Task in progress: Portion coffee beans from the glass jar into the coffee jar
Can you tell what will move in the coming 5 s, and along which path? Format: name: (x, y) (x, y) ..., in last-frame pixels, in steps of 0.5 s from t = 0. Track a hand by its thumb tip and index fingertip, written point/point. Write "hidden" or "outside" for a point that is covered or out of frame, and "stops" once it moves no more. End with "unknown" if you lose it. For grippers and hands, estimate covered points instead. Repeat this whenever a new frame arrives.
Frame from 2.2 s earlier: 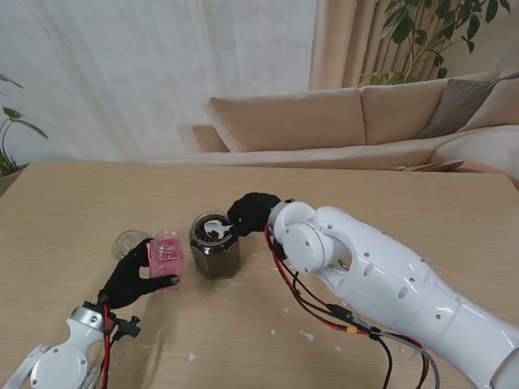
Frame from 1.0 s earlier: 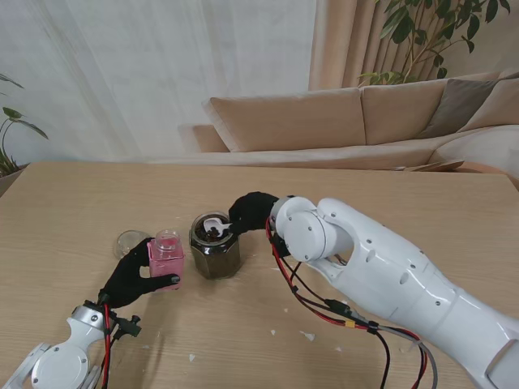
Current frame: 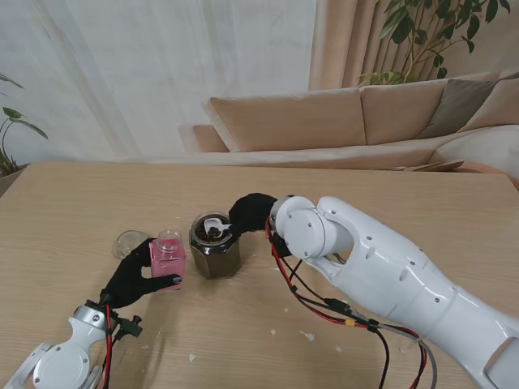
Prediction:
small pink jar: (168, 260) (170, 261) (174, 263) stops
white plastic spoon: (238, 225) (236, 223) (228, 227) (221, 230) (216, 233) (214, 236) (211, 236) (211, 235) (217, 231) (238, 236) (257, 268)
left hand: (179, 280)/(154, 240) (181, 280)/(156, 240) (185, 282)/(161, 242) stops
right hand: (230, 229)/(230, 219) (228, 227)/(229, 217) (221, 231)/(219, 220) (213, 235)/(210, 223) (208, 239)/(202, 226) (204, 242)/(197, 229) (202, 242)/(196, 229) (202, 241)/(195, 227) (207, 237)/(200, 224) (231, 242)/(229, 230) (249, 274)/(252, 262)

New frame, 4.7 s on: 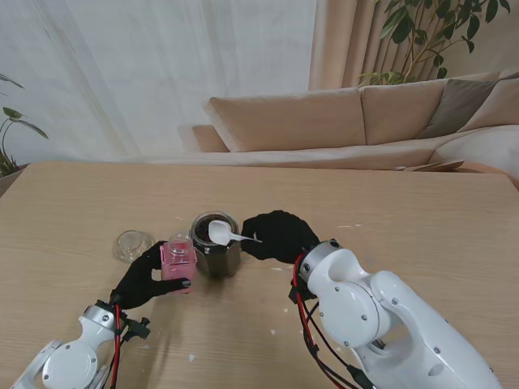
white plastic spoon: (247, 238) (262, 285) (269, 306) (272, 315) (272, 310) (274, 317) (275, 323) stops
right hand: (242, 245)/(242, 233) (253, 291)/(257, 279) (259, 310)/(262, 299) (263, 318)/(268, 309) (263, 311)/(272, 301) (265, 310)/(273, 297) (273, 305)/(279, 288) (314, 299)/(312, 277) (360, 297)/(356, 270) (377, 307)/(377, 271) (371, 316)/(372, 280)

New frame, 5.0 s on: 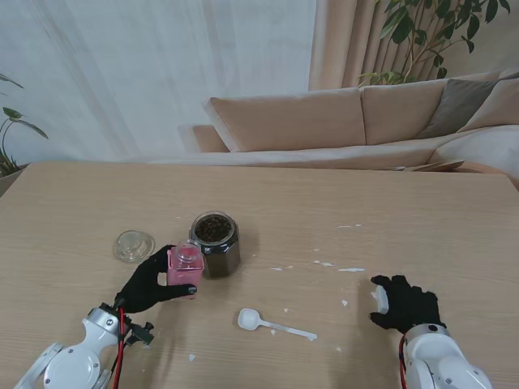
small pink jar: (185, 270) (185, 270) (187, 271) (191, 278) (198, 289) stops
white square lid: (391, 297) (392, 297) (378, 287) (314, 260) (248, 238) (214, 258) (207, 267) (205, 271) (204, 274) (201, 276) (202, 272)
left hand: (195, 289)/(174, 246) (195, 289)/(174, 246) (196, 291)/(176, 248) (200, 301)/(182, 254) (205, 311)/(191, 263) (206, 313)/(192, 264) (206, 314)/(191, 265) (206, 314)/(191, 266) (206, 314)/(191, 266) (205, 312)/(190, 264) (204, 311)/(188, 262)
right hand: (371, 316)/(372, 280) (379, 314)/(374, 284) (367, 302)/(362, 271) (307, 276)/(296, 243) (244, 256)/(230, 222) (214, 276)/(190, 247) (208, 283)/(181, 258) (207, 288)/(179, 263) (205, 290)/(177, 267) (203, 299)/(175, 265) (209, 287)/(178, 250)

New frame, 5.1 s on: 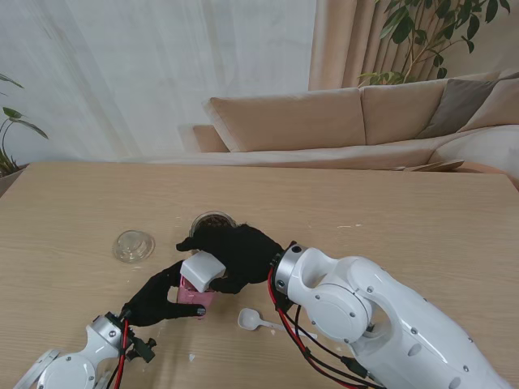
right hand: (211, 284)/(178, 247) (212, 281)/(187, 252) (199, 284)/(200, 248) (208, 279)/(186, 237) (230, 277)/(177, 259) (217, 283)/(182, 259) (200, 284)/(188, 248) (206, 276)/(181, 241) (225, 276)/(178, 259) (208, 283)/(184, 256) (200, 279)/(192, 248)

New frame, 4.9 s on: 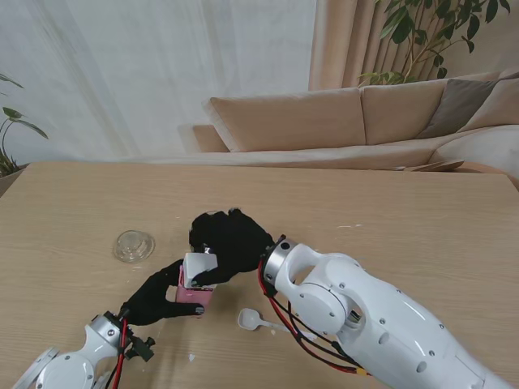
right hand: (193, 282)/(195, 247) (230, 266)/(180, 250) (225, 276)/(176, 261) (204, 285)/(193, 250) (201, 276)/(183, 240) (232, 268)/(178, 260) (231, 270)/(175, 265) (217, 278)/(182, 265) (209, 289)/(181, 247) (199, 289)/(188, 252) (190, 288)/(191, 251)

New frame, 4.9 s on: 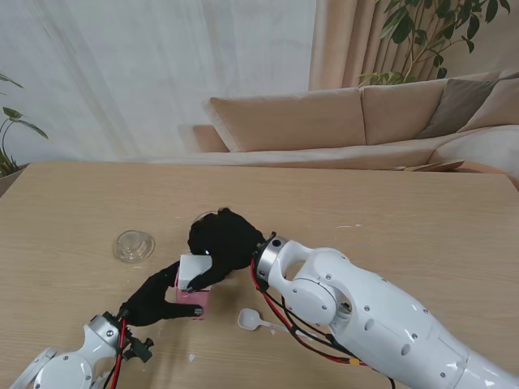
small pink jar: (193, 289) (193, 290) (192, 290) (192, 290) (192, 290) (191, 290) (190, 288) (190, 287) (190, 285) (189, 282) (201, 281)
white square lid: (195, 272) (195, 273) (195, 273) (195, 274) (194, 273) (193, 272) (192, 271) (191, 270) (192, 268) (191, 266) (204, 264)
left hand: (202, 311)/(183, 263) (202, 311)/(183, 263) (201, 312)/(182, 264) (201, 312)/(182, 264) (201, 312)/(182, 264) (201, 312)/(181, 264) (200, 310)/(180, 261) (200, 308)/(180, 260) (201, 306)/(180, 258) (200, 303)/(179, 255) (198, 300)/(189, 252)
right hand: (188, 289)/(193, 250) (196, 286)/(185, 255) (203, 284)/(178, 260) (211, 282)/(170, 265) (202, 286)/(176, 260) (194, 290)/(180, 255) (184, 290)/(181, 249) (178, 288)/(172, 245) (180, 287)/(167, 245) (184, 288)/(173, 246) (198, 287)/(188, 244)

